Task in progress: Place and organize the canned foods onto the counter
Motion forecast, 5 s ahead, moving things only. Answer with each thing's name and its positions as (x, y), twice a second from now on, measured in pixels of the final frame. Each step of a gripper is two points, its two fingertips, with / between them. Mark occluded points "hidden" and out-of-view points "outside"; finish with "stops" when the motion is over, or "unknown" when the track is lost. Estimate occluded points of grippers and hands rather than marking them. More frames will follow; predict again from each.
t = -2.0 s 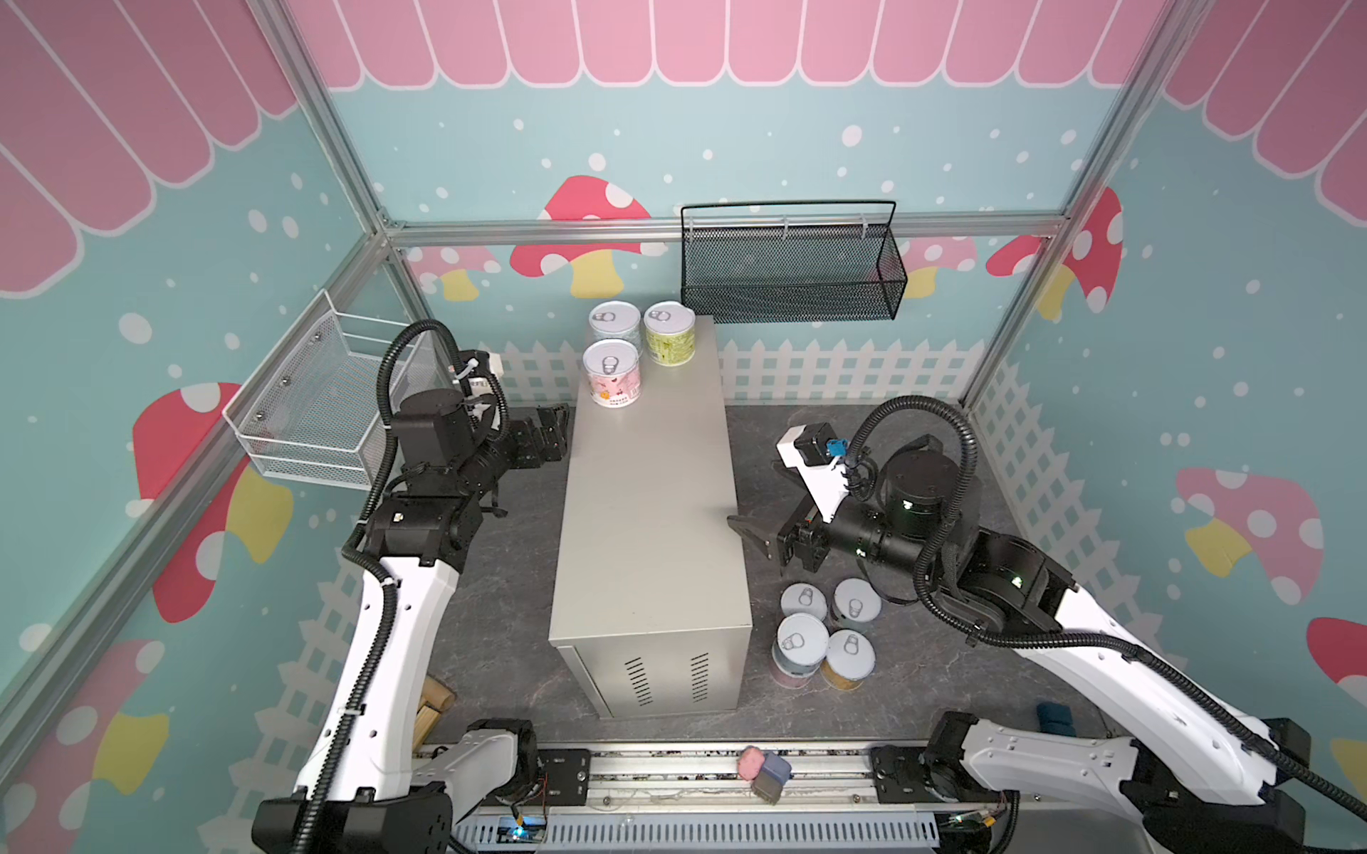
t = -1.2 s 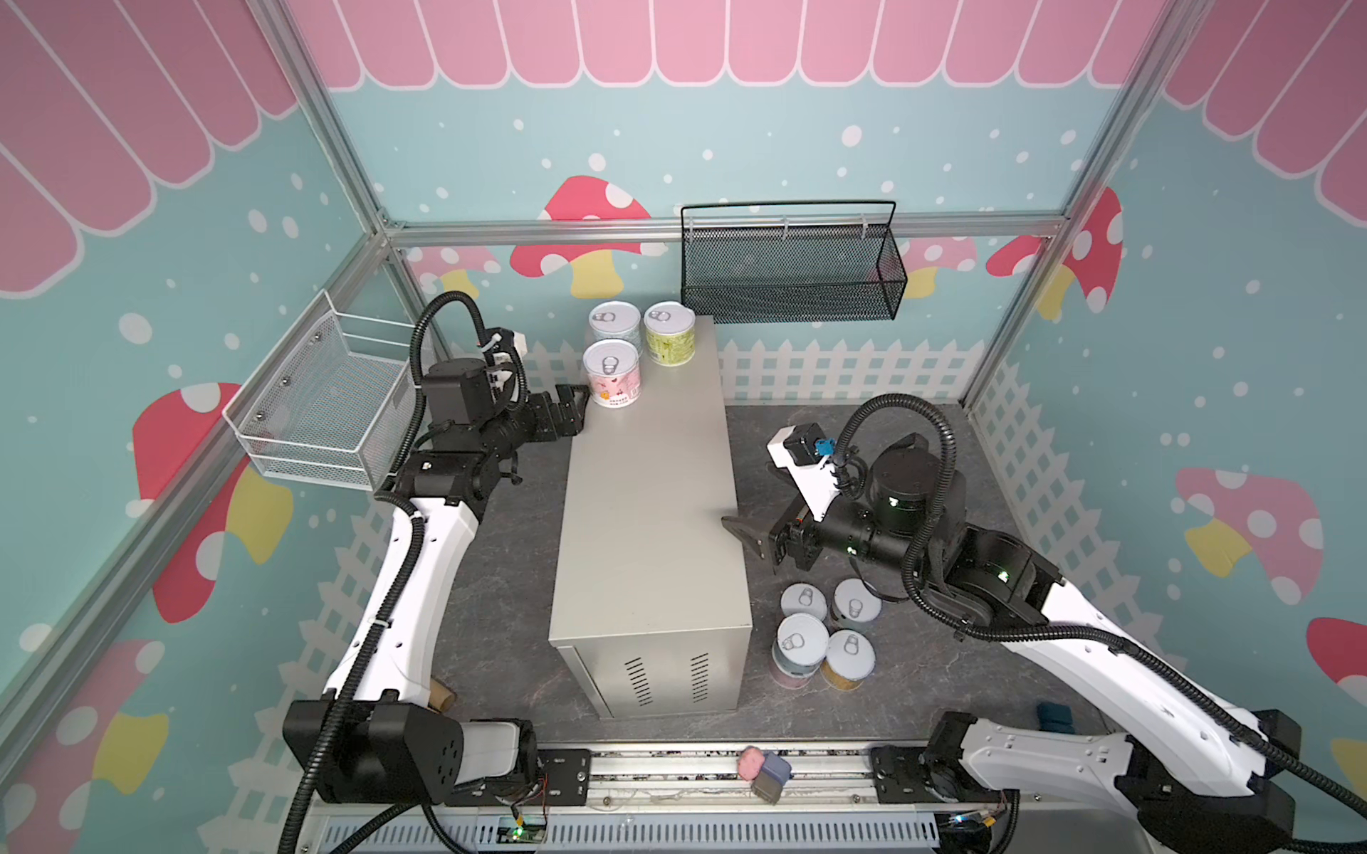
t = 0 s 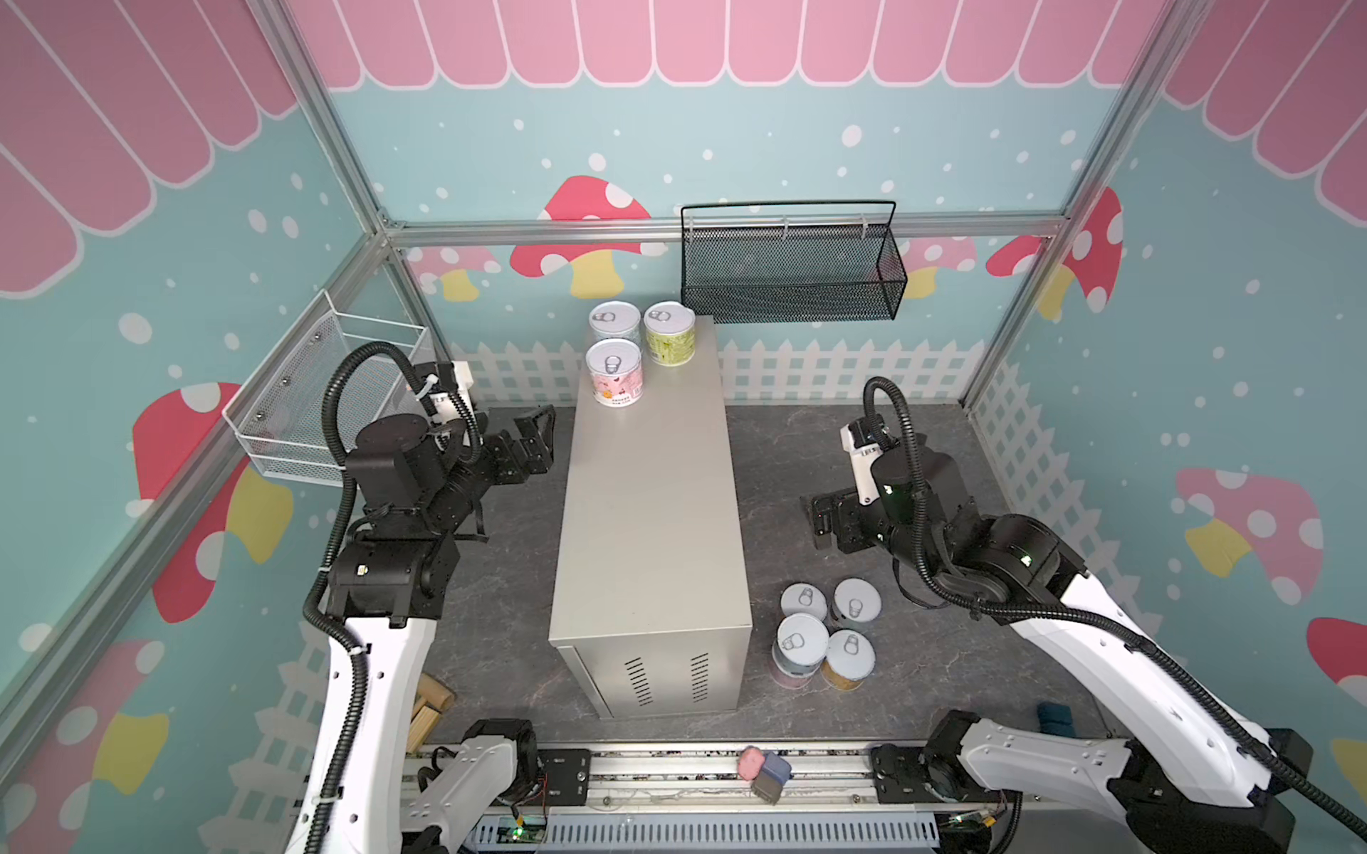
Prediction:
light blue can: (801, 645) (801, 645) (801, 645) (801, 645) (801, 643) (799, 610) (776, 479) (736, 413) (699, 399) (683, 399) (685, 399)
robot's left gripper: (487, 417)/(551, 410) (537, 448)/(593, 458) (546, 448)/(599, 461) stops
robot's right gripper: (802, 500)/(867, 484) (804, 623)/(856, 601) (782, 664)/(828, 636) (778, 651)/(826, 628) (777, 646)/(817, 627) (774, 625)/(814, 604) (764, 488)/(808, 461) (704, 414)/(743, 380) (674, 410)/(709, 376) (653, 407)/(692, 372) (675, 423)/(721, 382)

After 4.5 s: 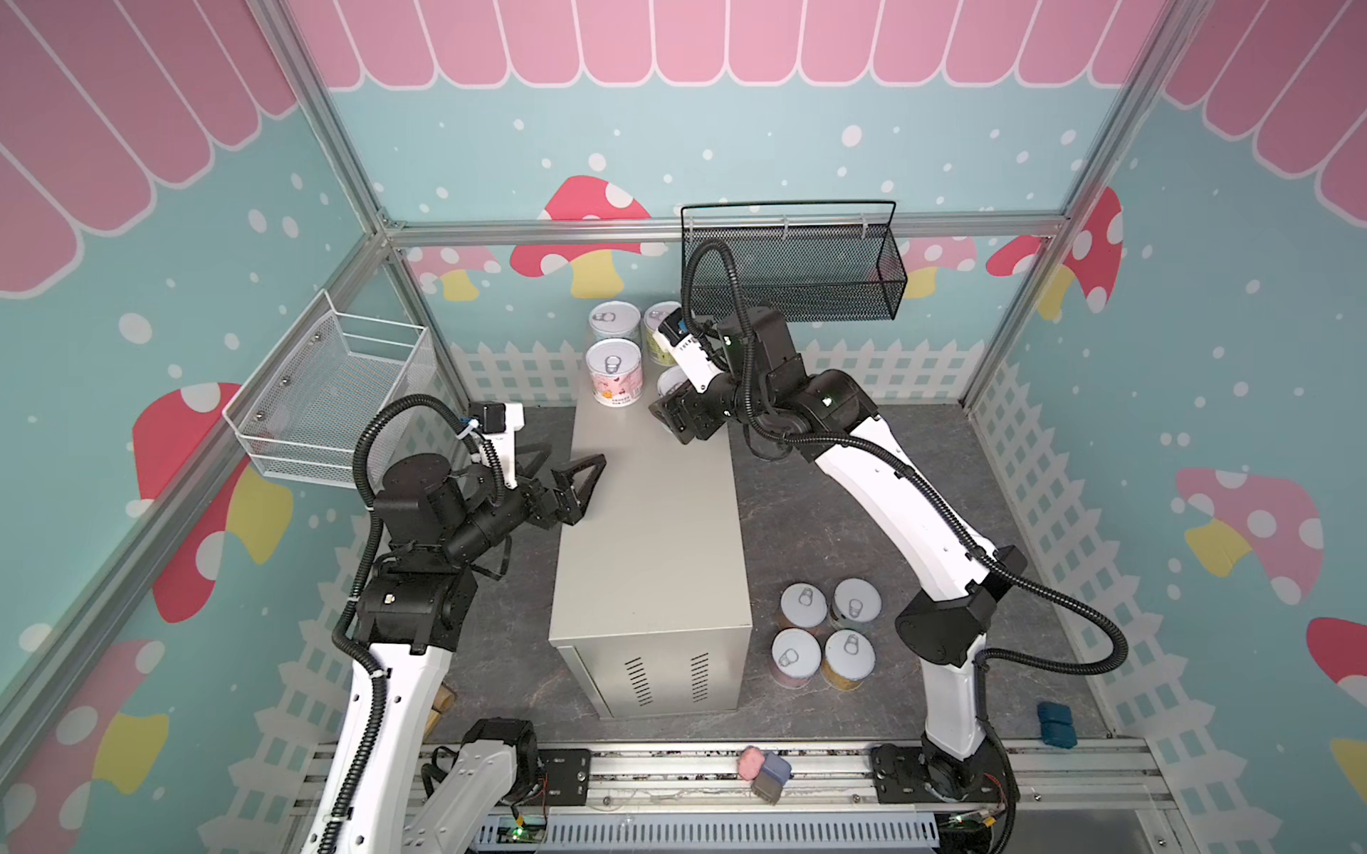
light blue can: (683, 399) (685, 399) (686, 399) (683, 384) (678, 374) stops
robot's right gripper: (653, 407)/(692, 372) (675, 423)/(721, 382) (676, 414)/(717, 381) (676, 400)/(712, 373) (673, 394)/(706, 371) (663, 390)/(700, 363) (662, 388)/(696, 362) (663, 385)/(698, 360) (664, 384)/(701, 358) (715, 419)/(768, 383) (808, 531)/(866, 509)

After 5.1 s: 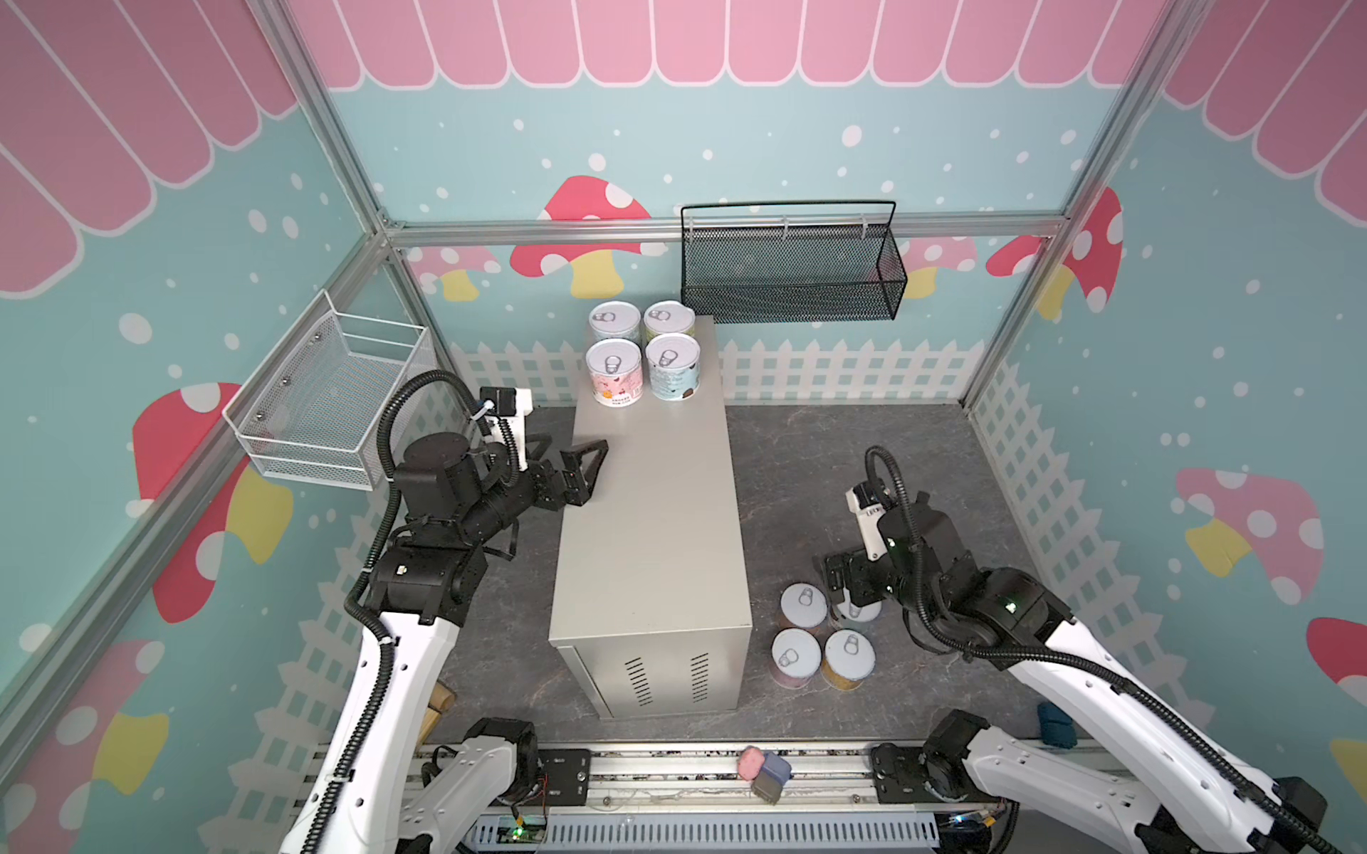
blue and brown can: (854, 604) (854, 604) (854, 604) (854, 604) (854, 604) (852, 600) (850, 538) (842, 455) (781, 445) (718, 451) (652, 461)
robot's left gripper: (551, 437)/(604, 445) (546, 438)/(601, 446) (545, 444)/(600, 453) (544, 446)/(600, 455) (545, 447)/(600, 456) (545, 447)/(600, 456) (544, 447)/(600, 456) (546, 446)/(601, 457) (546, 437)/(603, 454) (528, 446)/(588, 464) (529, 466)/(588, 486)
robot's right gripper: (815, 559)/(872, 543) (837, 577)/(898, 579) (839, 594)/(899, 602) (829, 597)/(884, 605) (834, 593)/(877, 600) (831, 588)/(874, 593) (829, 536)/(874, 531) (821, 461)/(866, 439) (771, 452)/(803, 419) (691, 467)/(717, 427) (633, 472)/(663, 432)

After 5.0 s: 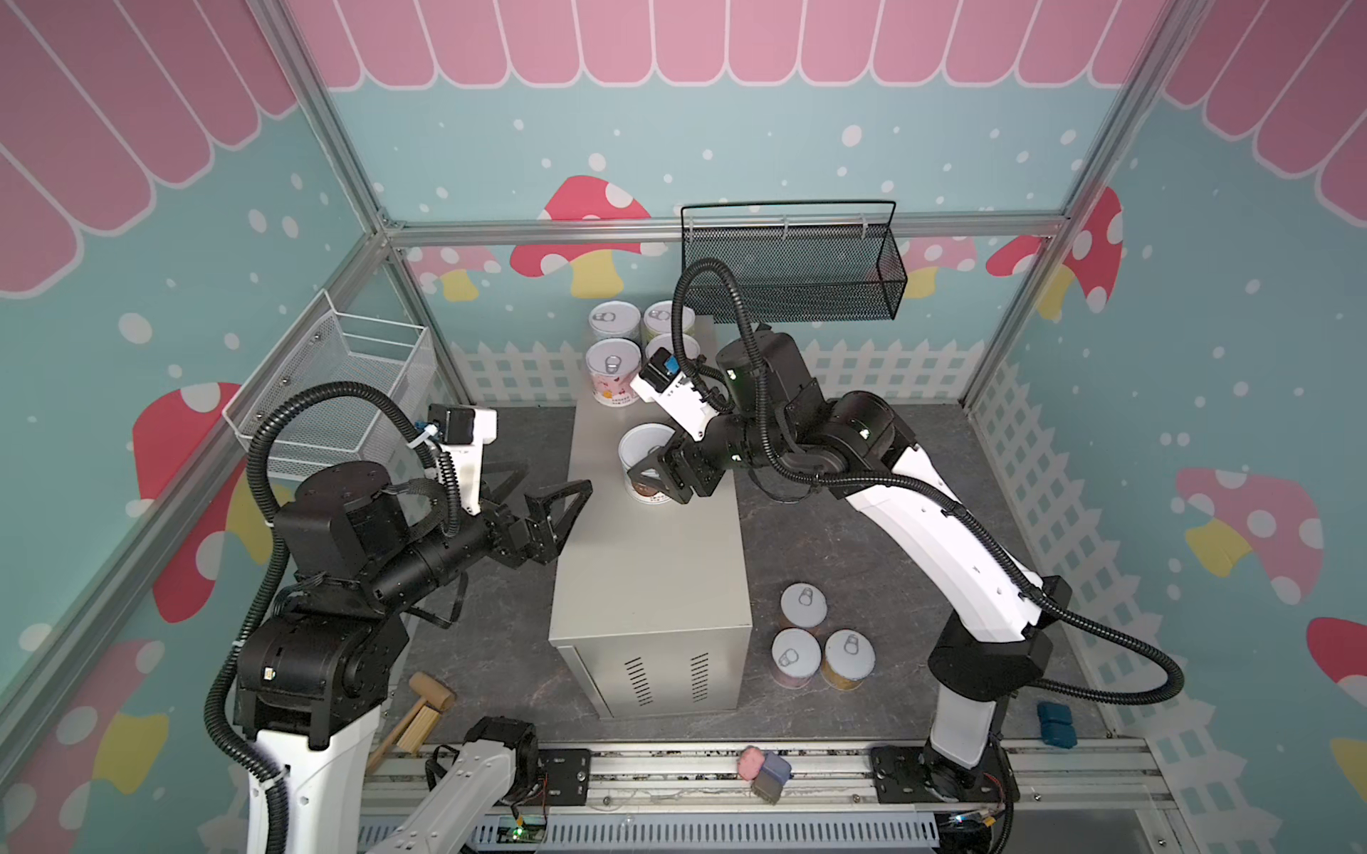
blue and brown can: (652, 461) (636, 463) (639, 463) (639, 463) (636, 461) (621, 450) (617, 436) (615, 433) stops
robot's left gripper: (529, 466)/(588, 486) (529, 483)/(589, 501) (579, 487)/(637, 517) (604, 463)/(671, 491) (611, 446)/(672, 466) (596, 431)/(654, 450) (603, 422)/(652, 443) (602, 419)/(653, 442) (586, 417)/(645, 448) (592, 429)/(637, 453) (592, 423)/(632, 444)
robot's right gripper: (633, 472)/(663, 432) (616, 465)/(653, 417) (686, 442)/(743, 397) (706, 464)/(765, 423) (715, 468)/(773, 425) (715, 471)/(771, 425) (714, 465)/(770, 419) (714, 460)/(771, 415) (711, 464)/(767, 419) (706, 472)/(760, 426) (705, 472)/(758, 426)

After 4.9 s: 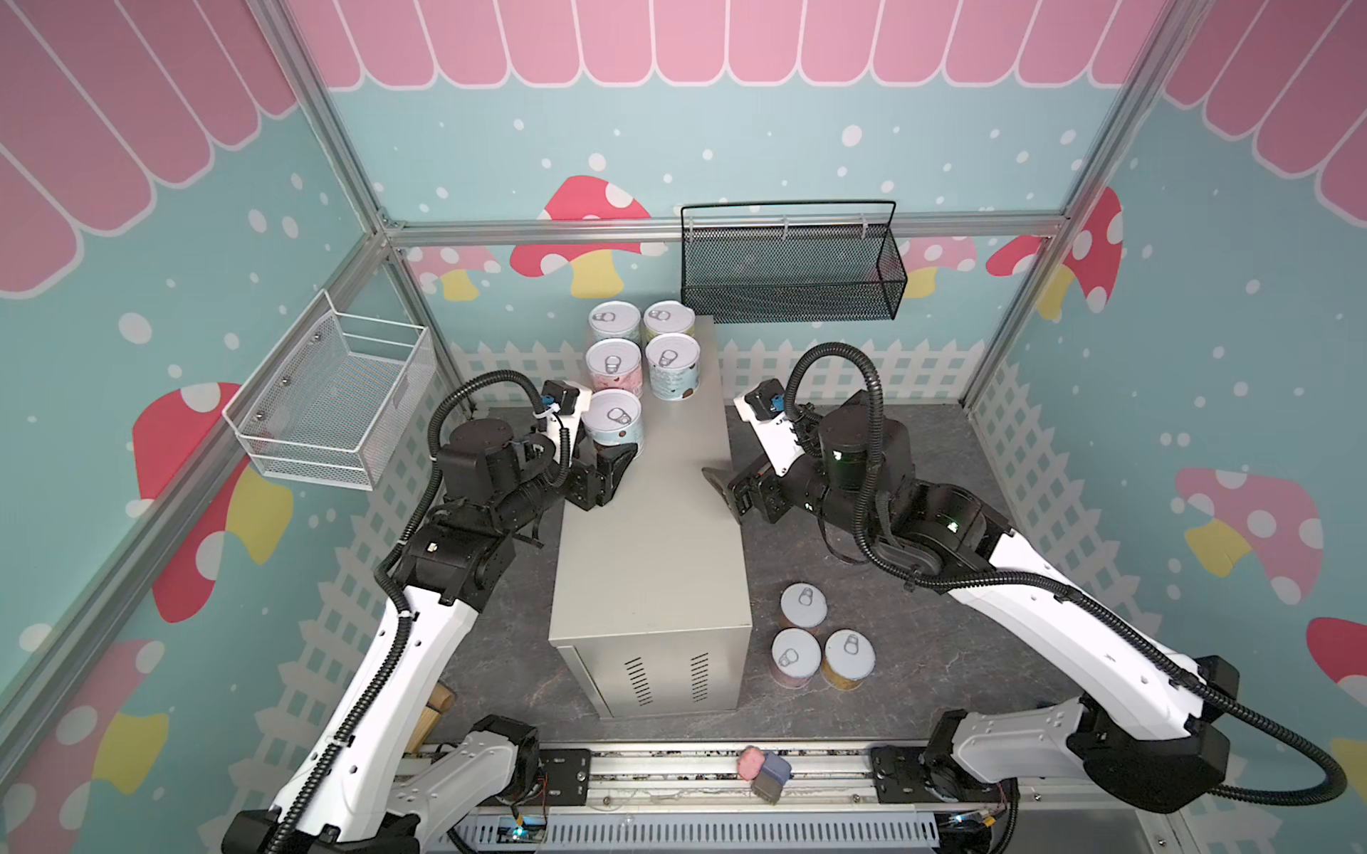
robot's left gripper: (593, 425)/(633, 447) (594, 418)/(632, 438) (594, 415)/(633, 434) (593, 412)/(632, 431) (590, 409)/(629, 428) (589, 408)/(630, 428) (577, 412)/(632, 436) (526, 432)/(592, 445) (519, 434)/(580, 436) stops
robot's right gripper: (706, 470)/(759, 425) (705, 475)/(758, 430) (710, 475)/(763, 429) (713, 476)/(767, 430) (714, 478)/(768, 433) (715, 478)/(769, 432) (718, 473)/(774, 429) (721, 416)/(778, 389) (720, 396)/(775, 376) (708, 384)/(761, 365) (703, 381)/(754, 362)

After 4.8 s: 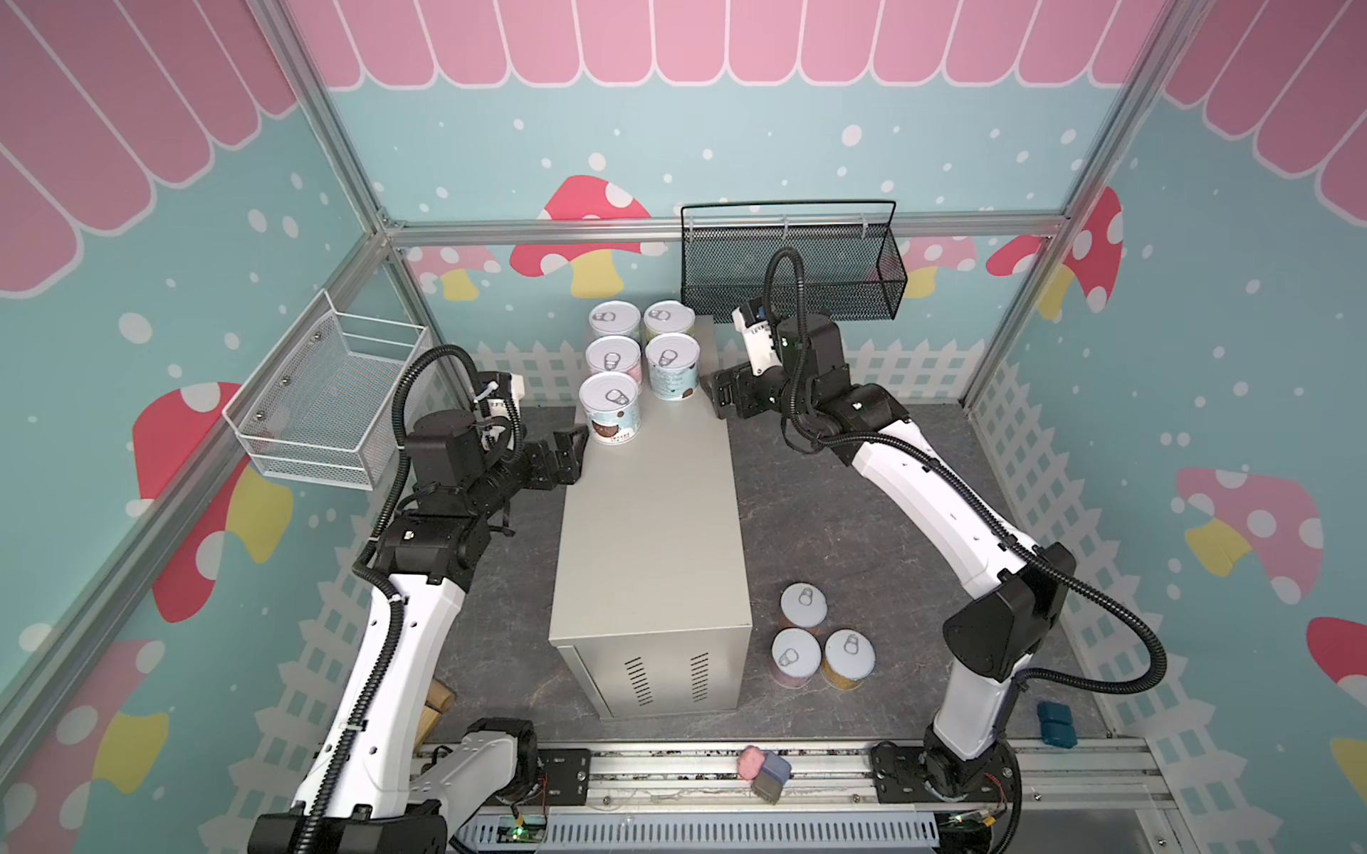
orange can: (803, 608) (803, 608) (803, 608) (803, 608) (803, 608) (803, 608) (803, 608) (803, 608) (800, 593) (786, 515) (771, 438)
robot's left gripper: (526, 428)/(585, 431) (525, 428)/(584, 430) (528, 428)/(586, 431) (528, 426)/(586, 428) (499, 446)/(562, 444) (497, 475)/(561, 474) (496, 478)/(559, 477) (498, 480)/(560, 478) (500, 479)/(562, 477) (503, 471)/(565, 472) (507, 468)/(568, 472)
robot's right gripper: (703, 381)/(754, 363) (701, 380)/(752, 362) (703, 380)/(754, 362) (728, 397)/(782, 379) (794, 499)/(851, 483) (832, 601)/(891, 599) (789, 621)/(841, 611) (775, 615)/(825, 606) (783, 608)/(822, 600) (782, 513)/(822, 495) (755, 447)/(790, 415)

